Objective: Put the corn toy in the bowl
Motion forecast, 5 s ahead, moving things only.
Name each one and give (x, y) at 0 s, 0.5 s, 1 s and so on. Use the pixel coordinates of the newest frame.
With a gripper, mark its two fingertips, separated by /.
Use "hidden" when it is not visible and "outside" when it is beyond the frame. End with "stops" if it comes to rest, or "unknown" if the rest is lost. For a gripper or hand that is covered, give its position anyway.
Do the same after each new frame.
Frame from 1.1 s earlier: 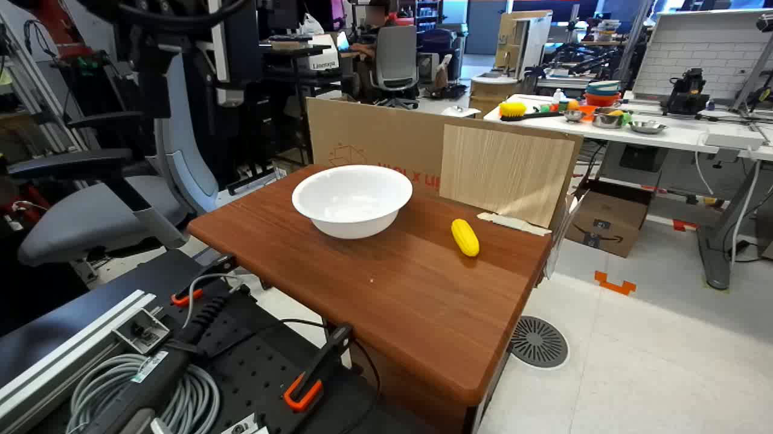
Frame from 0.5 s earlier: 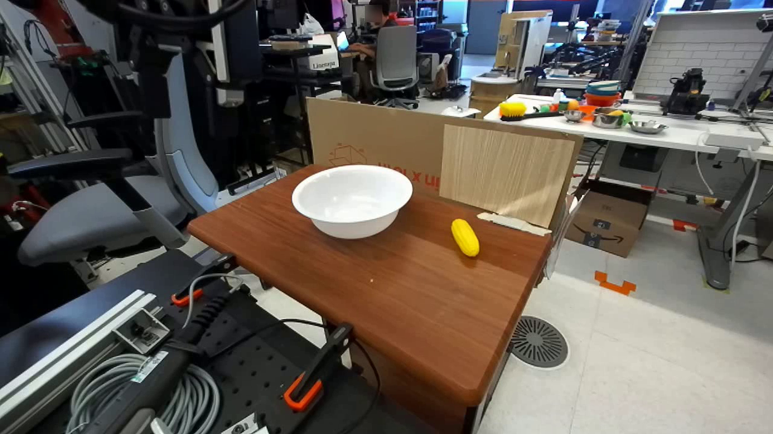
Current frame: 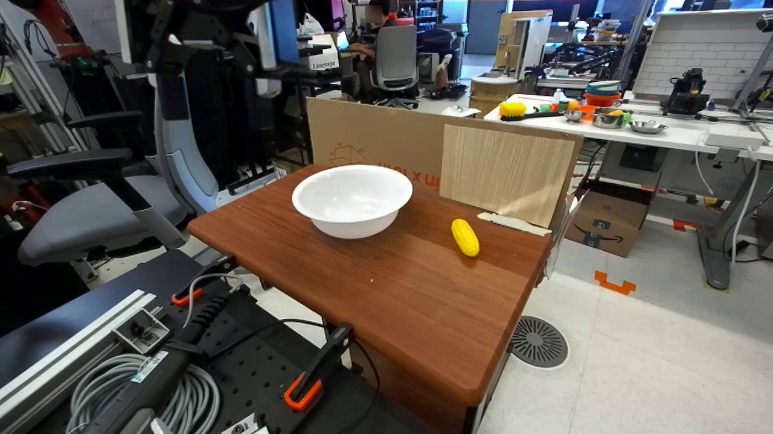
gripper: (262, 126)/(182, 119) (389, 132)/(297, 128) (411, 122)/(327, 124) (463, 144)/(394, 142) (514, 192)/(451, 192) (513, 187)/(462, 192) (500, 206)/(447, 206) (506, 228)/(452, 224) (483, 206)/(434, 207) (477, 218)/(428, 217) (484, 238)/(439, 234)

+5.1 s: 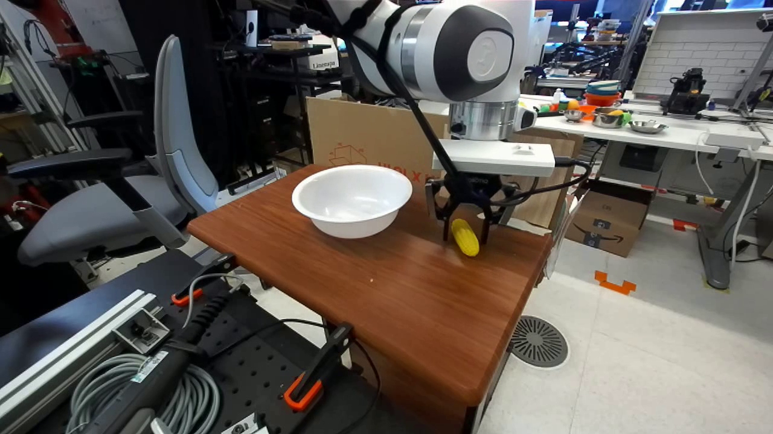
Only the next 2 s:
yellow corn toy: (465, 237) (455, 208) (435, 182) (369, 184) (351, 206)
gripper: (482, 241)/(445, 238) (475, 237)/(457, 235) (443, 180)/(425, 181) (366, 192)/(350, 194) (364, 209)/(343, 212)

